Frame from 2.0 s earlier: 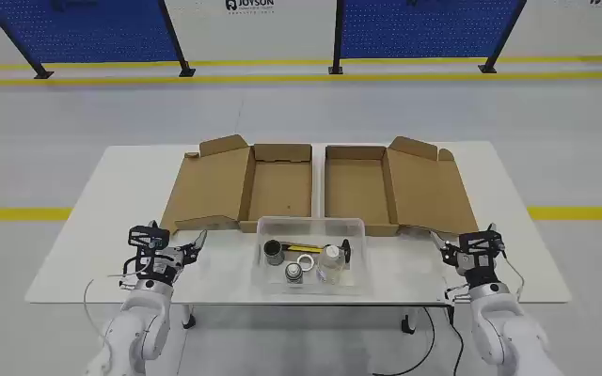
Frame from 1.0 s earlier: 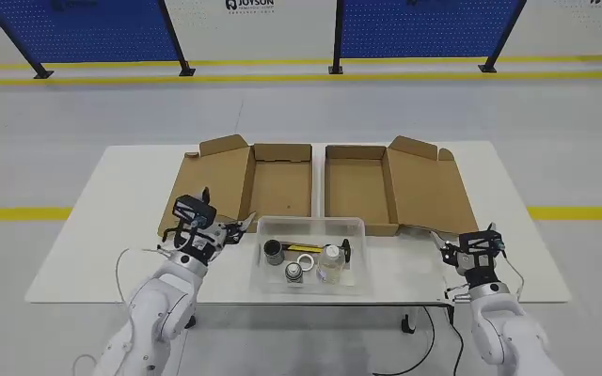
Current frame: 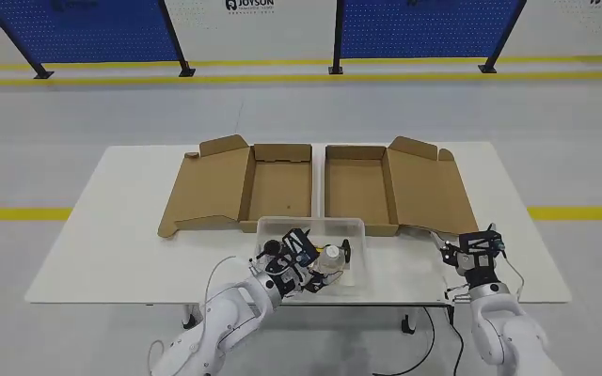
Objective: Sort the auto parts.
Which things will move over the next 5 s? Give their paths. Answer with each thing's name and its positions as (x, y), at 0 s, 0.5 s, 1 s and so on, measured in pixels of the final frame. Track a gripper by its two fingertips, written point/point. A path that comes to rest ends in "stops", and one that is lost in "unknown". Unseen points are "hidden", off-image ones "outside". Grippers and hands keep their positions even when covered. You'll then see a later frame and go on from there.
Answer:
clear plastic bottle: (330, 264) (330, 264) (330, 264) (332, 263) (334, 260) (338, 255) (336, 245) (327, 234) (317, 233) (295, 190) (291, 180)
robot's left gripper: (305, 227)/(343, 276) (310, 231)/(346, 279) (314, 233)/(350, 275) (315, 234)/(350, 275) (319, 237)/(351, 277) (331, 245)/(347, 266) (330, 229)/(348, 249) (320, 220)/(337, 243) (316, 228)/(332, 253) (281, 170)/(304, 185) (272, 160)/(295, 172)

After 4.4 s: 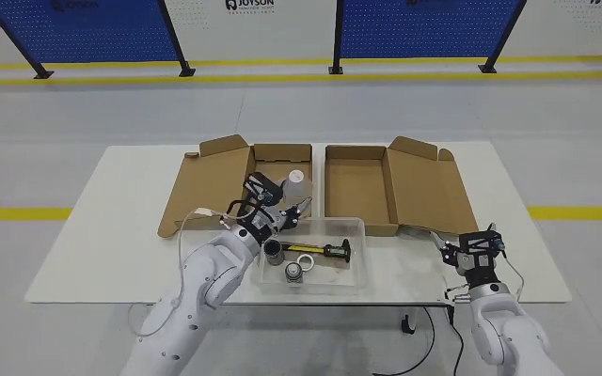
clear plastic bottle: (296, 192) (292, 182) (287, 173) (285, 169) (284, 167) (277, 168) (269, 181) (266, 189) stops
robot's left gripper: (288, 182)/(310, 199) (272, 160)/(295, 172) (272, 160)/(295, 172) (272, 160)/(295, 172) (271, 160)/(295, 172) (263, 158)/(286, 168) (259, 173)/(280, 182) (253, 175)/(282, 186) (241, 168)/(285, 185) (241, 155)/(289, 182) (285, 204)/(313, 255)

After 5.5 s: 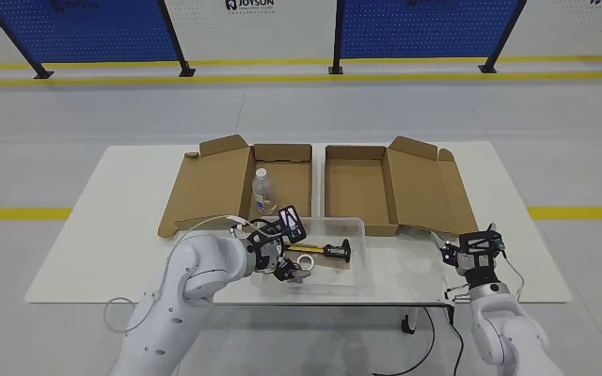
small blue spray can: (293, 273) (293, 273) (293, 273) (293, 273) (293, 273) (293, 272) (293, 271) (296, 260) stops
robot's left gripper: (286, 225)/(308, 278) (275, 223)/(310, 264) (274, 244)/(317, 272) (261, 247)/(308, 264) (266, 260)/(314, 272) (267, 265)/(313, 275) (275, 268)/(306, 275) (283, 268)/(298, 272) (276, 256)/(314, 269) (284, 253)/(330, 266) (282, 253)/(330, 260)

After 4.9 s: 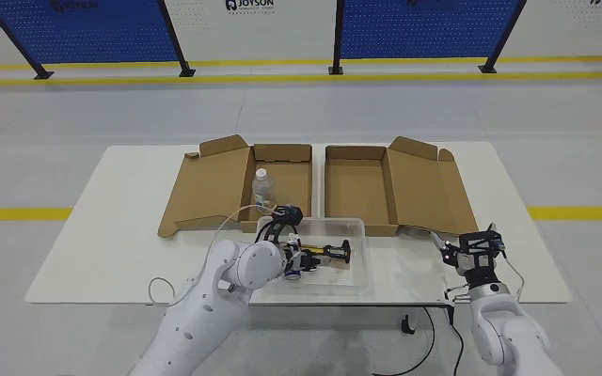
robot's left gripper: (285, 253)/(331, 261) (271, 256)/(320, 254) (272, 262)/(320, 257) (276, 268)/(324, 262) (285, 265)/(330, 261) (277, 260)/(324, 257) (271, 261)/(316, 261) (278, 261)/(310, 262) (281, 262)/(305, 263) (280, 266)/(304, 267) (282, 266)/(302, 267)

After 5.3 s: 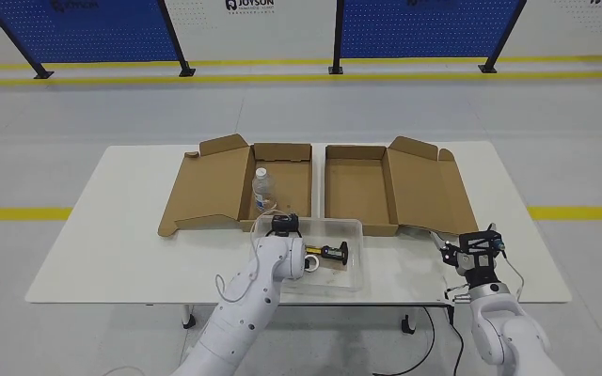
white tape ring: (310, 263) (311, 264) (311, 264) (311, 264) (314, 264) (319, 263) (325, 267) stops
robot's left gripper: (283, 264)/(302, 265) (282, 265)/(302, 266) (285, 263)/(305, 265) (283, 263)/(303, 266) (280, 264)/(305, 267) (280, 266)/(308, 270) (286, 268)/(304, 270) (294, 263)/(304, 264) (286, 261)/(310, 265) (281, 254)/(315, 257) (283, 256)/(314, 260)

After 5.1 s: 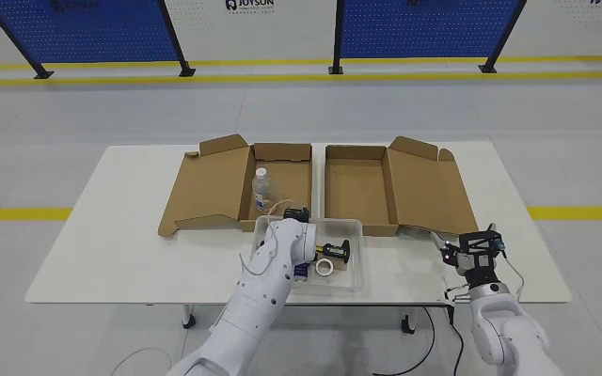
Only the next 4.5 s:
small blue spray can: (301, 259) (300, 260) (300, 253) (300, 242) (301, 229) (301, 220) (303, 192) (303, 184) stops
robot's left gripper: (284, 258)/(314, 261) (290, 260)/(308, 262) (289, 258)/(307, 260) (291, 243)/(309, 243) (293, 226)/(313, 227) (293, 219)/(313, 220) (296, 187)/(315, 188) (293, 180)/(311, 181) (293, 180)/(311, 182) (295, 175)/(312, 177)

